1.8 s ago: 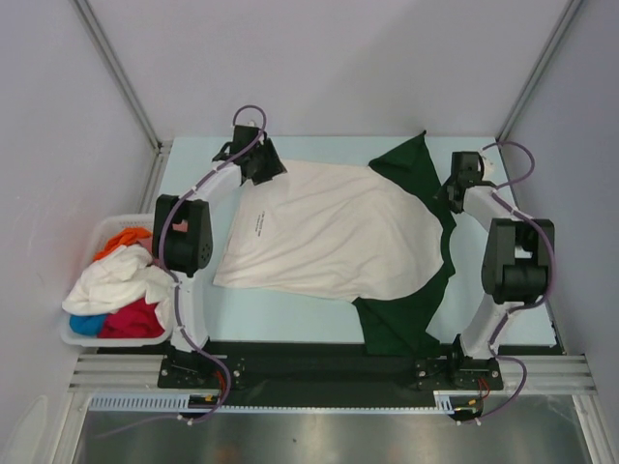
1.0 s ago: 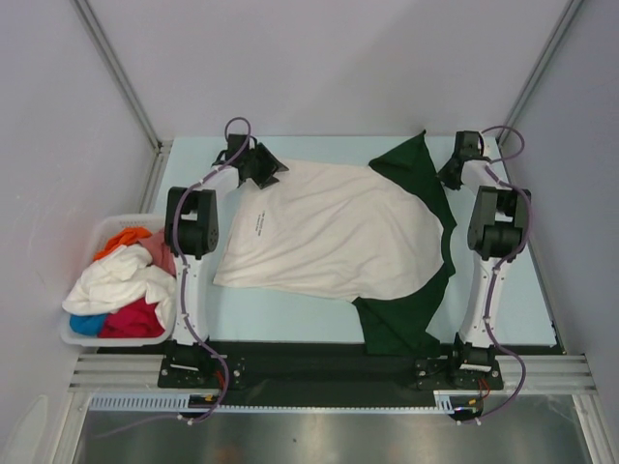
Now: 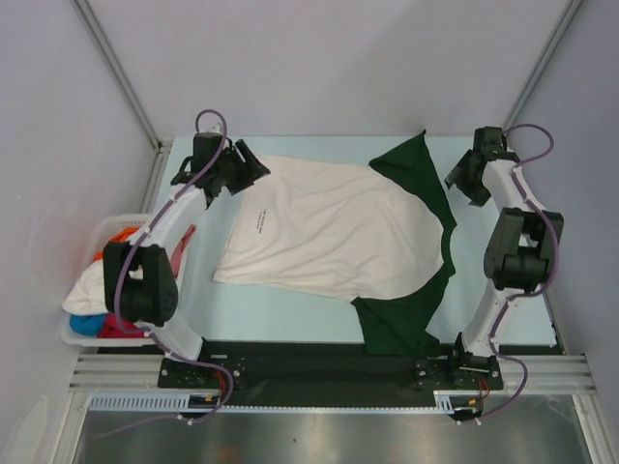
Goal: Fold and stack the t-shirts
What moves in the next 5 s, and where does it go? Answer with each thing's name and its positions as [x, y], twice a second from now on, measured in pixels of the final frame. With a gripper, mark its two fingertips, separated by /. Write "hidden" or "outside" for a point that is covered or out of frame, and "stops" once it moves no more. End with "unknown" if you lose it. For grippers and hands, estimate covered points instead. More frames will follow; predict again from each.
robot's left gripper: [254, 182]/[269, 172] [251, 252]/[264, 244] [245, 273]/[261, 264] [239, 277]/[256, 267] [238, 272]/[256, 261] [226, 281]/[249, 266] [223, 287]/[241, 273] [223, 290]/[239, 277] [224, 289]/[236, 279] [229, 282]/[229, 282] [225, 291]/[225, 291]
robot's right gripper: [452, 189]/[471, 203] [452, 214]/[466, 222] [451, 220]/[461, 226] [462, 214]/[462, 214] [462, 202]/[475, 210] [453, 204]/[475, 216] [438, 264]/[457, 275] [450, 281]/[459, 289] [442, 290]/[451, 299] [448, 297]/[448, 297] [463, 304]/[463, 304]

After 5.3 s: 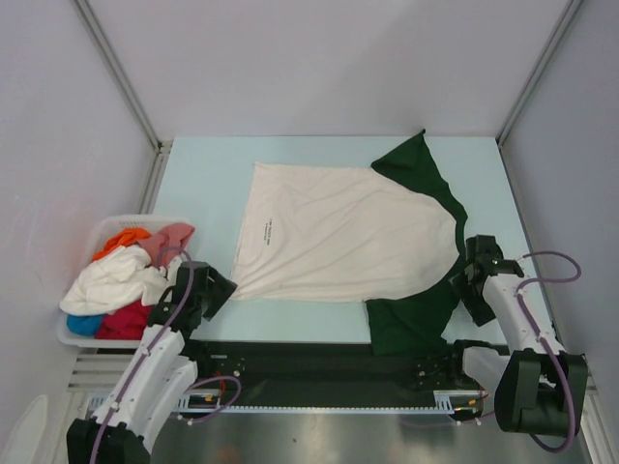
robot's left gripper: [219, 301]/[233, 285] [228, 261]/[247, 246] [261, 219]/[282, 208] [269, 222]/[288, 212] [269, 223]/[288, 213] [266, 215]/[285, 204] [260, 176]/[274, 168] [252, 166]/[264, 159] [253, 168]/[264, 160] [256, 165]/[263, 160] [258, 162]/[258, 162]
robot's right gripper: [459, 293]/[476, 319] [445, 201]/[469, 223] [412, 144]/[424, 161] [404, 157]/[411, 172] [409, 160]/[413, 170] [408, 165]/[408, 165] [393, 160]/[394, 161] [375, 176]/[376, 178] [390, 174]/[403, 188] [424, 172]/[436, 188] [422, 168]/[431, 178]

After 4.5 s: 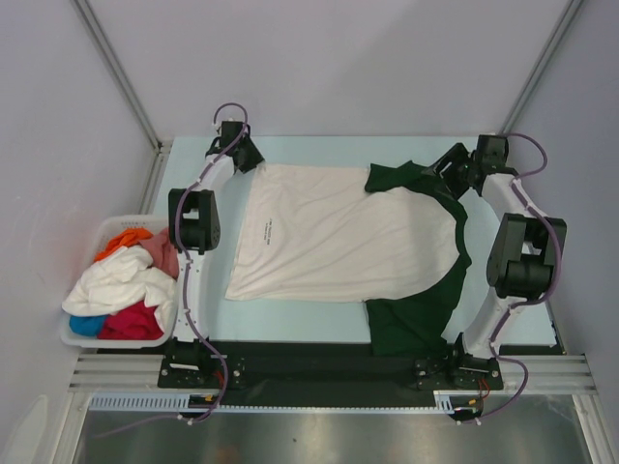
robot's left gripper: [256, 165]/[263, 160] [258, 162]/[258, 162] [259, 166]/[259, 166] [259, 168]/[259, 168] [258, 168]/[258, 168] [258, 168]/[258, 168] [257, 161]/[257, 161] [255, 163]/[255, 163] [250, 161]/[250, 161] [249, 179]/[249, 179] [248, 192]/[248, 192]
robot's right gripper: [424, 172]/[436, 188] [422, 168]/[431, 178] [417, 170]/[424, 176] [413, 175]/[417, 179] [418, 178]/[418, 178] [421, 170]/[421, 170] [441, 153]/[441, 153] [452, 143]/[452, 143] [457, 145]/[457, 145] [456, 169]/[456, 169] [458, 194]/[458, 194]

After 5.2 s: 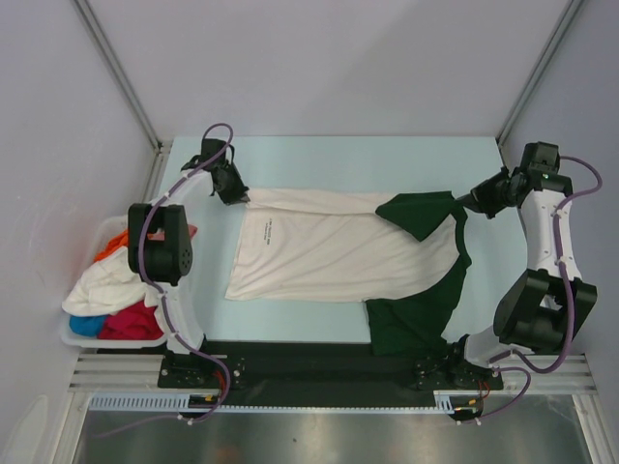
robot's left gripper: [248, 200]/[248, 200] [247, 215]/[247, 215] [246, 216]/[246, 216] [246, 219]/[246, 219] [244, 218]/[244, 218] [243, 218]/[243, 218] [228, 214]/[239, 208] [255, 219]/[260, 217] [254, 221]/[259, 219] [254, 216]/[259, 214] [260, 204]/[264, 201]
robot's right gripper: [459, 201]/[459, 201] [460, 211]/[460, 211] [459, 221]/[459, 221] [460, 229]/[460, 229] [458, 239]/[458, 239] [458, 244]/[458, 244] [456, 259]/[456, 259] [458, 260]/[458, 260] [453, 270]/[453, 270] [454, 231]/[471, 252] [449, 192]/[460, 203]

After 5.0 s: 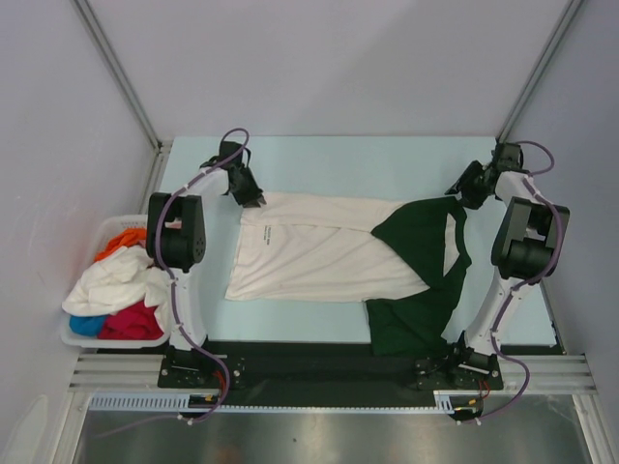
robot's left gripper: [260, 205]/[264, 202] [258, 203]/[262, 200] [258, 202]/[262, 200] [250, 198]/[257, 194] [275, 232]/[283, 229] [273, 231]/[281, 228] [271, 234]/[280, 231] [272, 235]/[280, 232] stops
robot's right gripper: [447, 193]/[457, 203] [454, 196]/[454, 196] [456, 195]/[458, 197] [454, 197]/[471, 208] [408, 252]/[420, 255] [415, 259]/[424, 260] [428, 220]/[432, 220] [410, 222]/[413, 222] [406, 251]/[406, 251] [413, 249]/[416, 249] [418, 248]/[424, 248]

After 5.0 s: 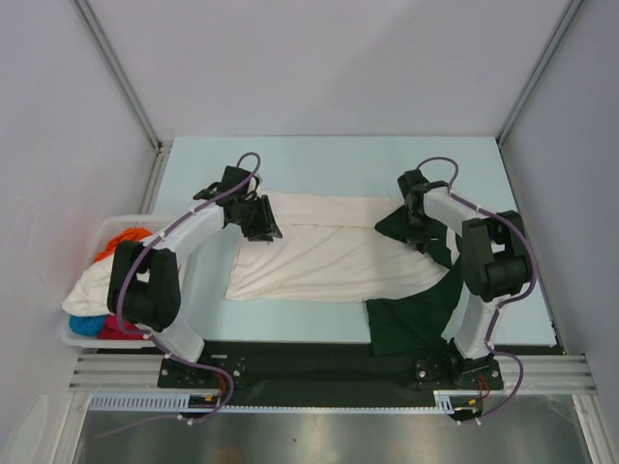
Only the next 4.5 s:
robot's left gripper: [273, 239]/[281, 236] [274, 239]/[281, 236] [274, 240]/[281, 237] [275, 239]/[282, 236] [276, 245]/[284, 242] [291, 244]/[302, 240] [364, 252]/[377, 249] [378, 264]/[389, 262] [382, 271]/[390, 270] [384, 274]/[385, 274]
robot's right gripper: [418, 248]/[425, 248] [418, 247]/[425, 247] [419, 247]/[419, 247] [405, 250]/[405, 250] [389, 256]/[389, 256] [383, 265]/[390, 266] [436, 269]/[449, 280] [437, 279]/[446, 287] [436, 282]/[438, 284] [444, 285]/[444, 285]

